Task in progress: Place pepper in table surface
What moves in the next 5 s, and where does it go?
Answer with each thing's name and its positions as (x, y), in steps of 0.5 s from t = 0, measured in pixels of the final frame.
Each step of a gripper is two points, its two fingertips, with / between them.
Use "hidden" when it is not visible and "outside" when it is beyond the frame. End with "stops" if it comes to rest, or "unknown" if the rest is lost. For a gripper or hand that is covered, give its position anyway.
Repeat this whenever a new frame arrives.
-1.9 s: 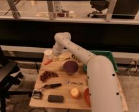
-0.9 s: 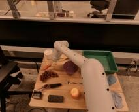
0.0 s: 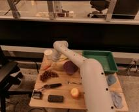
red pepper: (46, 67) (46, 67) (46, 67) (48, 67) (49, 66) (50, 66) (52, 65) (53, 65) (54, 64) (55, 63) (55, 63)
robot's right gripper: (51, 65)/(50, 64) (51, 65)/(50, 64) (51, 65)/(50, 64) (51, 65)/(50, 64) (51, 65)/(50, 64) (51, 65)/(50, 64) (56, 66)/(54, 61) (60, 68)/(57, 58) (60, 68)/(57, 58) (60, 66)/(58, 60) (60, 66)/(58, 59)

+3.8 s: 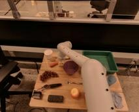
red pepper: (54, 64) (54, 64) (55, 63) (56, 63) (56, 62) (57, 61) (57, 61) (58, 61) (59, 62) (58, 63) (56, 64)
robot's right gripper: (60, 67)/(57, 57) (60, 67)/(58, 59) (60, 67)/(58, 59) (60, 65)/(58, 61) (59, 62)/(59, 62) (60, 59)/(60, 58) (62, 59)/(62, 58) (63, 58)/(63, 58) (65, 60)/(64, 59) (64, 63)/(63, 57) (61, 61)/(61, 61)

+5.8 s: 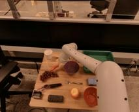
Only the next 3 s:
red pepper: (55, 68) (53, 68) (52, 67) (51, 66) (51, 65) (51, 64) (51, 63)
robot's right gripper: (59, 65)/(58, 64) (57, 63)/(57, 62) (56, 63)/(55, 62) (57, 65)/(54, 59) (58, 67)/(53, 57) (58, 67)/(53, 57) (58, 66)/(53, 55)

